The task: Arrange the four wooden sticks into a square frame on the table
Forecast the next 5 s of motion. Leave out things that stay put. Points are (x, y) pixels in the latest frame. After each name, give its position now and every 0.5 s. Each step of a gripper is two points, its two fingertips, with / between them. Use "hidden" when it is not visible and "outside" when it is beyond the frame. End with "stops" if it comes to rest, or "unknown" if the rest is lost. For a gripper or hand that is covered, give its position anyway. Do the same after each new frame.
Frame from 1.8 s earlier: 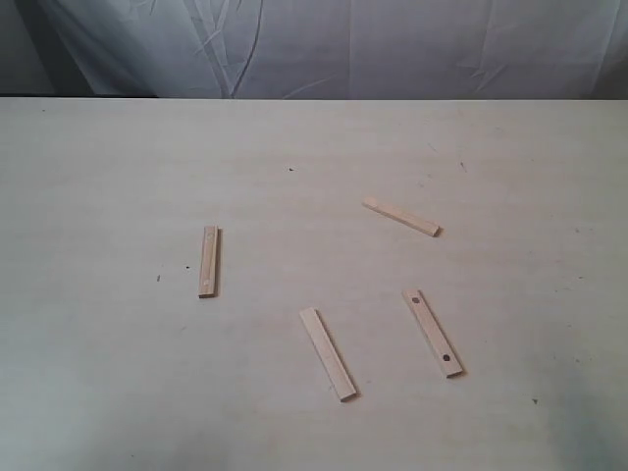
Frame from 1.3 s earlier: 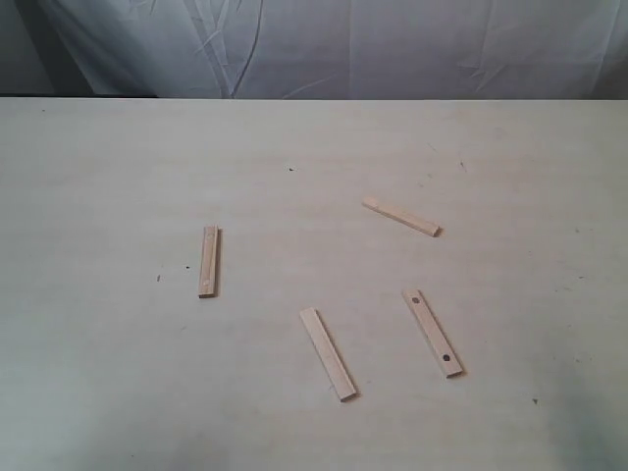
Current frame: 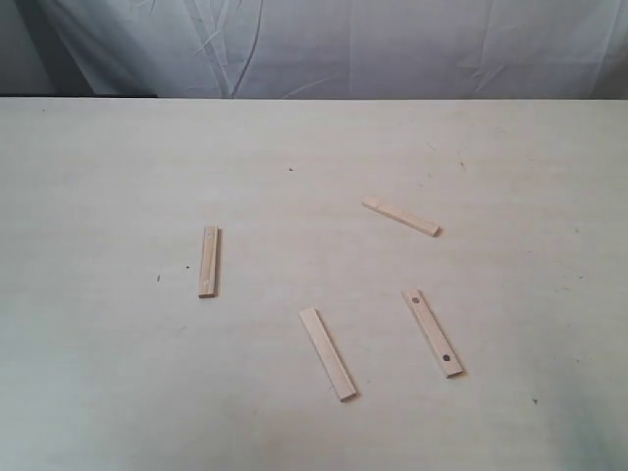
plain wooden stick: (329, 354) (329, 354) (329, 354) (329, 354) (329, 354) (328, 354) (328, 355) (322, 225) (335, 204) (350, 214) (354, 215)
robot's left gripper: outside (60, 231)/(60, 231) (257, 295)/(257, 296) (329, 337)/(329, 337) (308, 339)/(340, 330) (309, 359)/(348, 347) (314, 361)/(335, 355) (325, 215)/(346, 218) (318, 193)/(332, 202) (345, 208)/(358, 216) (347, 205)/(361, 214)

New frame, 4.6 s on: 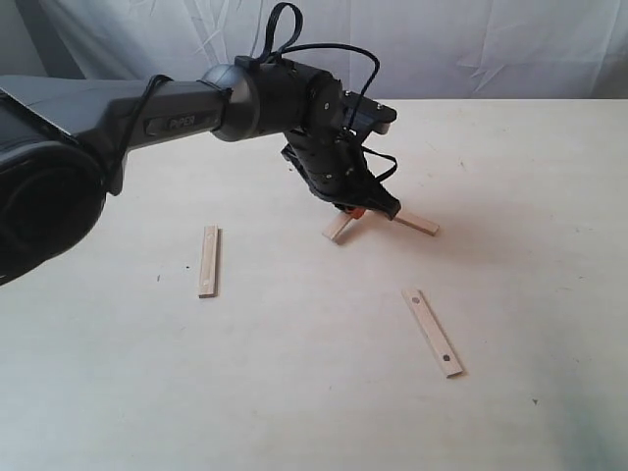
wooden stick with two dots: (433, 333) (433, 333) (433, 333) (433, 333) (433, 333) (433, 333) (433, 333) hidden (413, 305) (413, 307) (420, 267)
robot's left gripper: (347, 204)/(361, 212) (347, 205)/(361, 214) (345, 187)/(358, 194) (360, 208)/(360, 208) (409, 258)/(409, 258) (439, 306)/(440, 306) (475, 366)/(475, 367) (451, 386)/(452, 387) (425, 345)/(425, 345) (413, 282)/(433, 291) (395, 306)/(413, 315)

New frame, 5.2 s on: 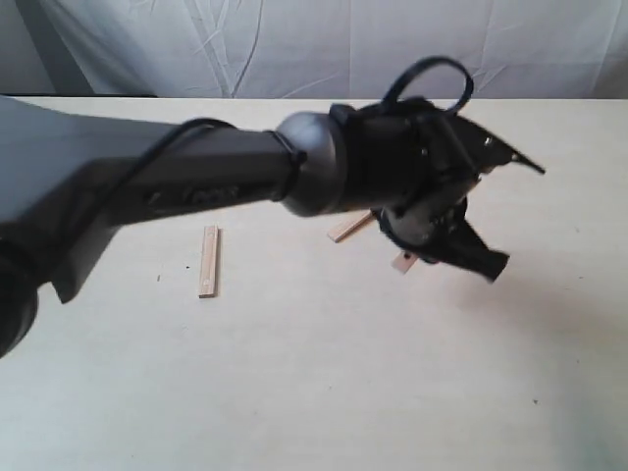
wooden stick with two dots: (424, 239) (416, 236) (412, 234) (412, 235) (413, 239) (415, 245) stops
robot's left gripper: (416, 235)/(433, 248) (404, 212)/(420, 224) (401, 235)/(415, 247) (401, 235)/(416, 246) (397, 231)/(420, 247) (382, 192)/(383, 192) (271, 146)/(272, 147) (92, 171)/(93, 171) (24, 252)/(25, 252) (2, 243)/(3, 243) (1, 243)/(2, 243)

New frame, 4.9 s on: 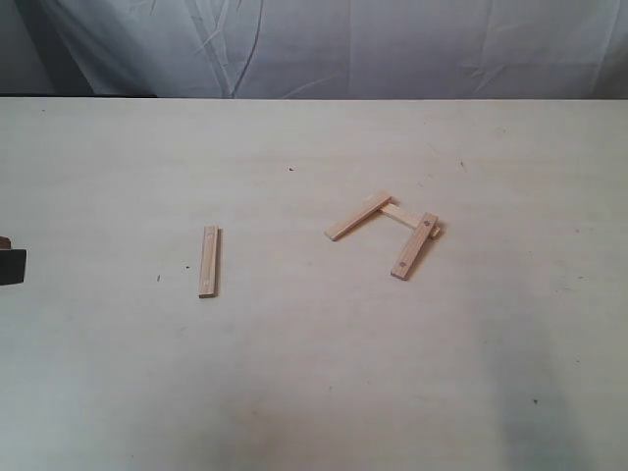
wooden stick with two dots: (209, 261) (209, 261) (209, 261) (209, 261) (209, 261) (209, 261) (250, 252) (302, 242) (354, 231) (365, 233) (367, 242)
robot's right gripper: outside (423, 157)/(423, 157) (256, 201)/(256, 201) (200, 240)/(229, 237) (183, 240)/(213, 237) (191, 260)/(219, 257) (201, 260)/(220, 257) (282, 189)/(300, 181) (349, 234)/(362, 223) (361, 250)/(372, 238) (361, 247)/(372, 235)

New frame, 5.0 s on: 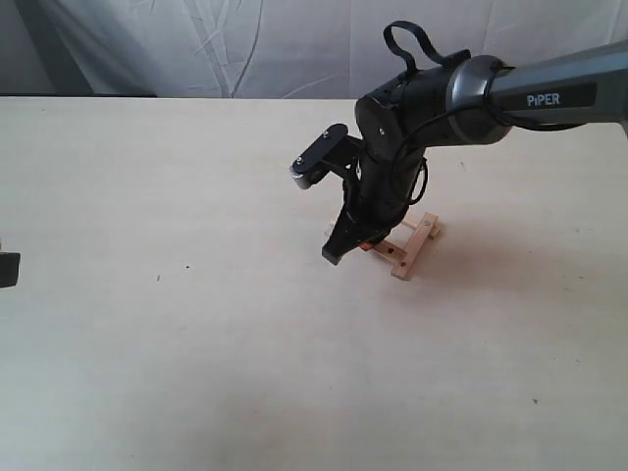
robot's right gripper: (361, 247)/(372, 235) (360, 245)/(371, 233) (361, 250)/(372, 238) (369, 243)/(380, 230) (360, 250)/(371, 238) (355, 246)/(371, 230) (356, 203)/(356, 203) (467, 187)/(467, 187) (601, 177)/(601, 177) outside outside

